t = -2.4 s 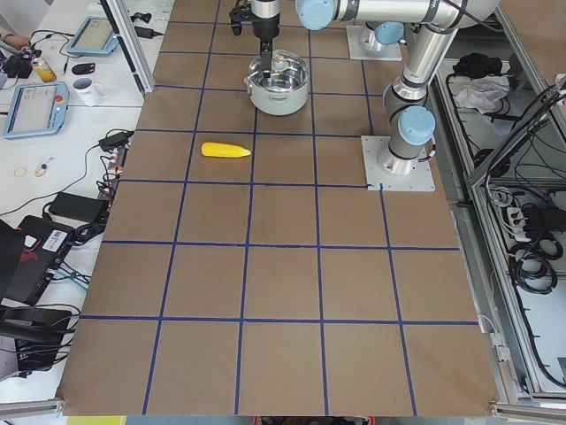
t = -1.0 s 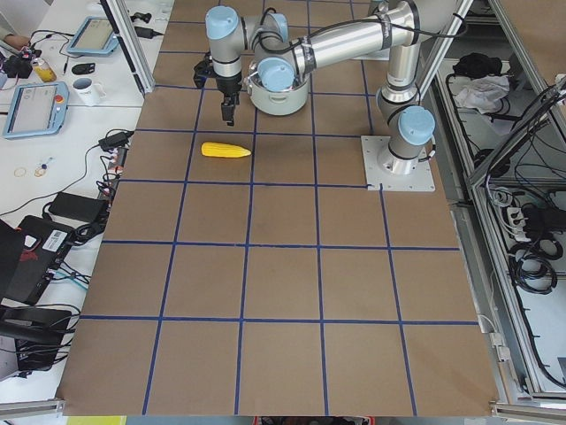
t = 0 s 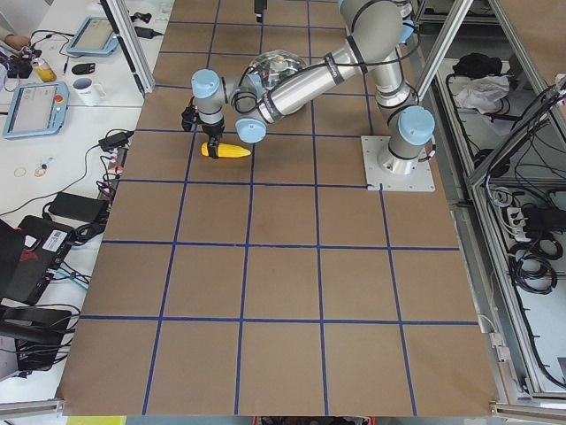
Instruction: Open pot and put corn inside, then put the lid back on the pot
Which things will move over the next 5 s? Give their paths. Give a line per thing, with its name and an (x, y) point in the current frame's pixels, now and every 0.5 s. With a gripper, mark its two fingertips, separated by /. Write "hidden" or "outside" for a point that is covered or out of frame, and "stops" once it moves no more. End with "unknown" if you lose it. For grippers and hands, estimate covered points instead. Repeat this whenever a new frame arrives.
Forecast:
yellow corn cob: (225, 151) (225, 151) (224, 150) (224, 150) (225, 146) (230, 133) (239, 116) (248, 105) (257, 95) (264, 84) (269, 74)
robot's left gripper: (216, 157)/(219, 138) (218, 160)/(221, 140) (219, 161)/(222, 142) (221, 162)/(223, 145) (221, 153)/(221, 143) (227, 141)/(228, 132) (235, 123)/(236, 116) (248, 107)/(248, 100) (257, 98)/(257, 91) (259, 94)/(259, 87) (260, 92)/(260, 85)
robot's right gripper: (260, 20)/(264, 8) (266, 53)/(271, 40) (274, 68)/(277, 54) (278, 72)/(281, 58) (281, 72)/(283, 62) (280, 71)/(282, 60) (280, 70)/(282, 60) (279, 70)/(281, 58) (280, 68)/(282, 60) (279, 64)/(281, 56) (277, 28)/(278, 21)

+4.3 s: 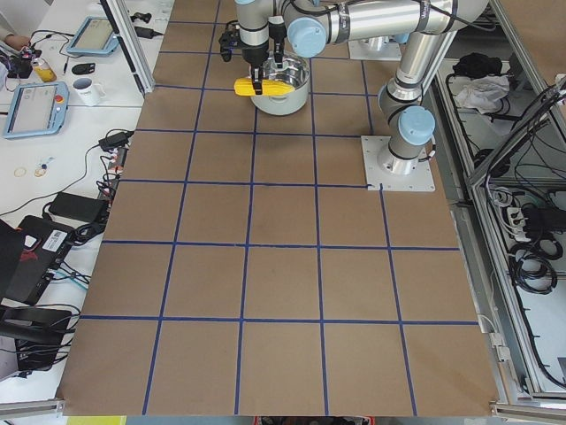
yellow corn cob: (263, 88) (268, 77) (272, 66) (277, 56) (278, 53) (281, 60) (282, 71) (279, 79) (277, 82) stops
robot's left gripper: (259, 95)/(259, 88) (259, 94)/(259, 87) (265, 77)/(265, 71) (275, 61)/(274, 55) (274, 60)/(275, 54) (275, 69)/(276, 64) (278, 76)/(279, 71) (274, 77)/(276, 64) (267, 73)/(269, 58) (255, 71)/(257, 55) (254, 74)/(254, 57)
robot's right gripper: (281, 68)/(282, 60) (277, 40)/(278, 33) outside outside outside outside outside outside outside outside (280, 27)/(280, 19)

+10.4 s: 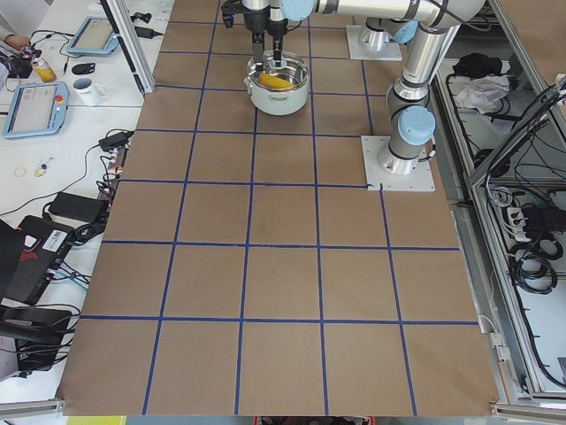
robot's right gripper: (279, 66)/(279, 59) (279, 67)/(280, 59) (280, 67)/(281, 60) (281, 68)/(281, 60) (281, 69)/(282, 61) (281, 69)/(281, 61) (278, 63)/(279, 49) (272, 22)/(273, 10) outside outside outside

